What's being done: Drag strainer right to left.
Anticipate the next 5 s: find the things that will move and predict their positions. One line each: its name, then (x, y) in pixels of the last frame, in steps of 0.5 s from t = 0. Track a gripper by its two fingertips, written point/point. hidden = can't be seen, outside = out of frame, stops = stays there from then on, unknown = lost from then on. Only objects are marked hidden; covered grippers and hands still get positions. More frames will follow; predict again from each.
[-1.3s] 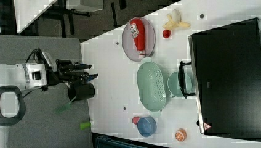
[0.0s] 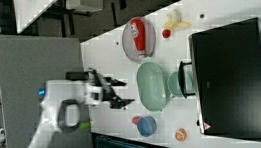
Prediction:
green oval strainer: (152, 86) (152, 86) (151, 86) (148, 86) (145, 86) (137, 88) (129, 89) (122, 87) (117, 87) (113, 87) (109, 88)
black robot gripper: (126, 84)/(135, 100) (138, 77)/(144, 93) (144, 74)/(148, 89) (142, 76)/(145, 91) (140, 78)/(142, 93) (132, 82)/(134, 96) (125, 81)/(127, 95) (119, 77)/(120, 91) (115, 78)/(116, 92) (112, 79)/(113, 92) (108, 82)/(109, 95)

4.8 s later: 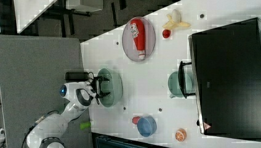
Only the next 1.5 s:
black robot gripper: (110, 80)/(111, 93) (106, 86)/(107, 99) (90, 88)/(93, 102) (59, 84)/(66, 99)

